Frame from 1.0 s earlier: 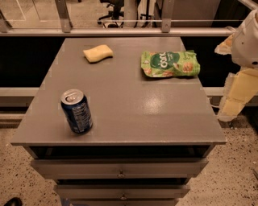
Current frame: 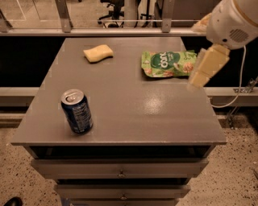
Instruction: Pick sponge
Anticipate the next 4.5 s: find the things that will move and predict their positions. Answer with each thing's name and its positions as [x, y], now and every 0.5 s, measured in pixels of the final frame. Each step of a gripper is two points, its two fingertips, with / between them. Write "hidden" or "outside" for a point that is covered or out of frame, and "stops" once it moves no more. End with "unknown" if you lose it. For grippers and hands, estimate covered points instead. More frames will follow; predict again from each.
yellow sponge: [98, 54] [98, 54] [98, 54] [98, 54] [98, 54] [98, 54] [98, 54] [98, 53] [97, 52] [94, 49]
robot gripper: [191, 88]/[193, 29] [158, 71]/[163, 20] [139, 62]/[147, 17] [126, 63]/[136, 23] [112, 64]/[126, 29] [104, 64]/[120, 35] [98, 64]/[114, 39] [92, 63]/[104, 45] [93, 60]/[98, 49] [92, 57]/[97, 46]

